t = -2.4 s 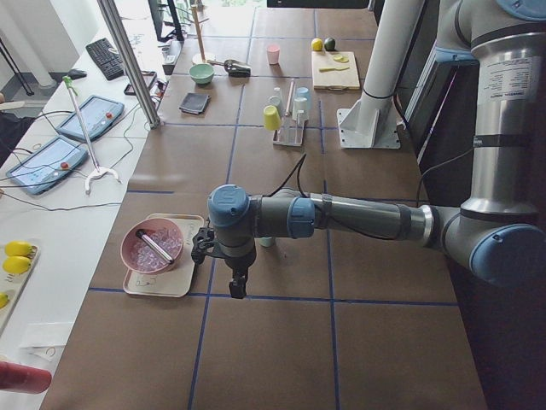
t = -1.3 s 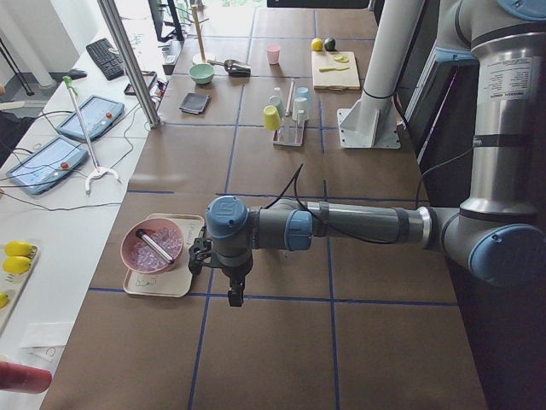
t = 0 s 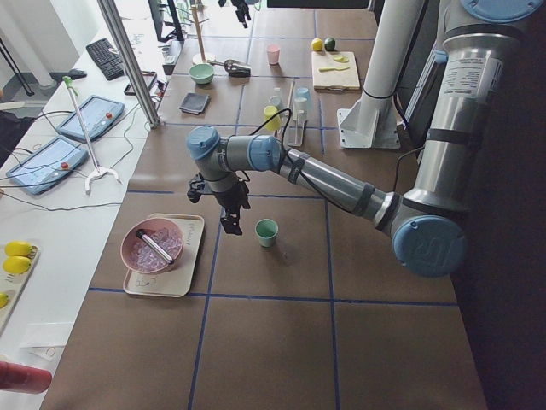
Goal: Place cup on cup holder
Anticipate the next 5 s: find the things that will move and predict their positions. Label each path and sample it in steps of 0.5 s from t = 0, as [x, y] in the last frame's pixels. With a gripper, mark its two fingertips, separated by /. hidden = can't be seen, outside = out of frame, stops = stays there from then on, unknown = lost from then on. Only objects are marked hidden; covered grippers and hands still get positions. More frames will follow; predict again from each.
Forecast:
robot's left gripper: [241, 237]/[248, 212] [239, 219]/[248, 198] [244, 220]/[253, 200] [246, 234]/[255, 213] [247, 239]/[255, 217] [243, 239]/[251, 217] [247, 242]/[253, 221] [256, 242]/[260, 221] [261, 244]/[265, 223] [270, 248]/[273, 227] [272, 249]/[275, 228]
robot's right gripper: [247, 26]/[250, 19] [250, 39]/[254, 32] [257, 50]/[260, 42] [264, 57]/[266, 48] [267, 58]/[270, 49] [270, 60]/[273, 51] [273, 62]/[275, 52] [275, 63]/[277, 54] [277, 62]/[279, 55] [276, 60]/[278, 53] [270, 54]/[272, 47]

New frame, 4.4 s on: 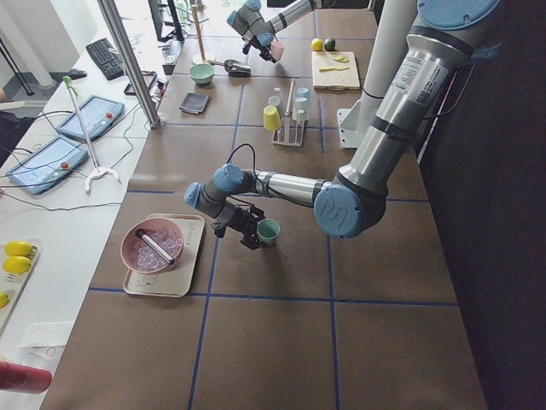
green cup: [268, 232] [269, 232] [271, 232] [271, 230] [262, 216] [249, 210] [229, 184] [227, 164] [242, 141] [263, 114] [285, 88]
pink cup: [276, 51] [272, 45] [267, 39] [263, 33] [258, 28] [252, 32] [243, 35] [237, 33] [243, 38] [255, 47] [267, 56]
robot's left gripper: [268, 247]/[271, 226] [272, 249]/[275, 228] [273, 249]/[276, 229] [276, 244]/[278, 228] [267, 232]/[270, 216] [243, 223]/[250, 208] [218, 197]/[229, 185] [218, 164]/[232, 155] [226, 134]/[241, 128] [251, 102]/[267, 99] [277, 84]/[292, 79]
robot's right gripper: [277, 61]/[279, 54] [272, 56]/[274, 49] [265, 46]/[266, 40] [261, 43]/[261, 37] [254, 37]/[253, 31] [249, 45]/[245, 41] [243, 46]/[236, 43] [235, 42]/[226, 40] [233, 31]/[222, 30] [241, 33]/[229, 34] [263, 47]/[252, 52]

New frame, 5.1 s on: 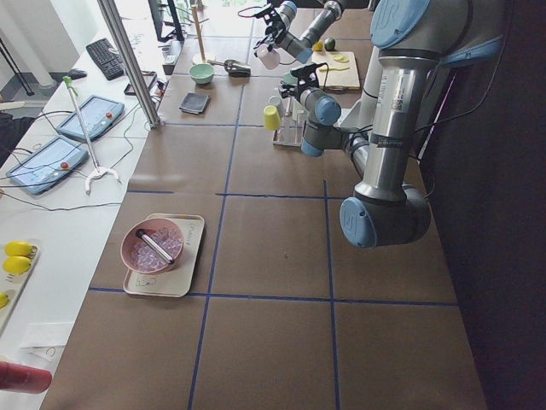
green cup: [288, 84] [297, 87] [303, 90] [302, 91] [301, 92] [300, 93] [299, 95] [297, 98] [296, 101] [298, 111] [300, 120]
pink cup: [269, 57] [266, 69] [266, 80] [272, 86] [274, 88] [276, 90] stops
robot's left gripper: [280, 83]/[295, 78] [294, 91]/[308, 85] [297, 91]/[311, 85] [295, 94]/[309, 89] [294, 95]/[307, 90] [292, 96]/[306, 91] [291, 98]/[304, 92] [289, 100]/[302, 95] [288, 103]/[301, 98] [286, 104]/[304, 98] [285, 102]/[304, 94]
robot's right gripper: [266, 49]/[254, 54] [264, 63]/[253, 67] [264, 78]/[253, 80] [270, 82]/[258, 84] [279, 83]/[267, 86] [281, 79]/[269, 82] [282, 79]/[270, 82] [284, 78]/[268, 82] [283, 77]/[266, 81] [270, 66]/[254, 69] [241, 50]/[227, 50]

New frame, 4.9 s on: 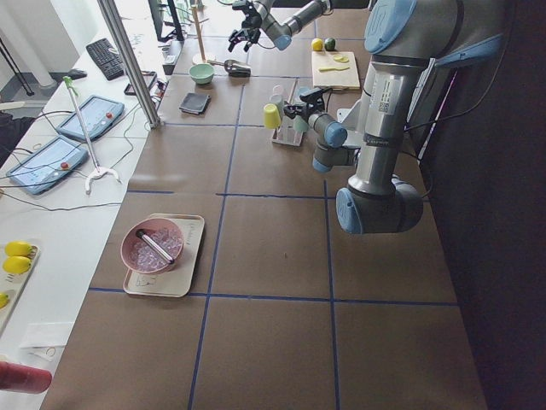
robot's left gripper: [286, 102]/[304, 95] [274, 96]/[293, 88] [253, 90]/[271, 82] [233, 93]/[250, 86] [220, 110]/[237, 103] [212, 144]/[228, 135] [216, 166]/[231, 154] [226, 165]/[239, 150] [221, 182]/[234, 165] [223, 226]/[235, 205] [235, 275]/[239, 248]
robot's right gripper: [244, 51]/[230, 51] [226, 50]/[218, 46] [222, 53]/[218, 46] [229, 52]/[227, 43] [236, 45]/[234, 36] [242, 32]/[241, 23] [252, 22]/[252, 14] [264, 17]/[265, 11] [277, 15]/[276, 8] stops

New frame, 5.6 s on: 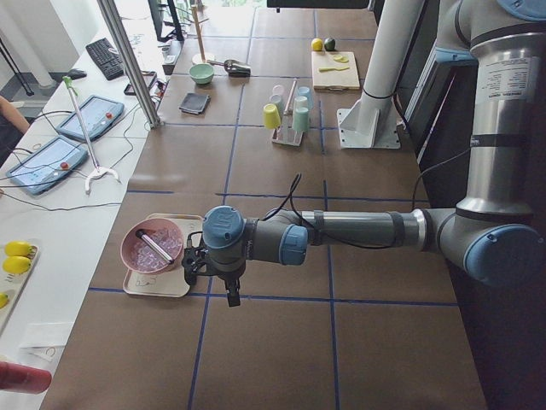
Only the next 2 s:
robot's left gripper: [236, 300]/[233, 269] [236, 303]/[234, 271] [239, 295]/[237, 263] [250, 291]/[249, 259] [252, 291]/[255, 260]

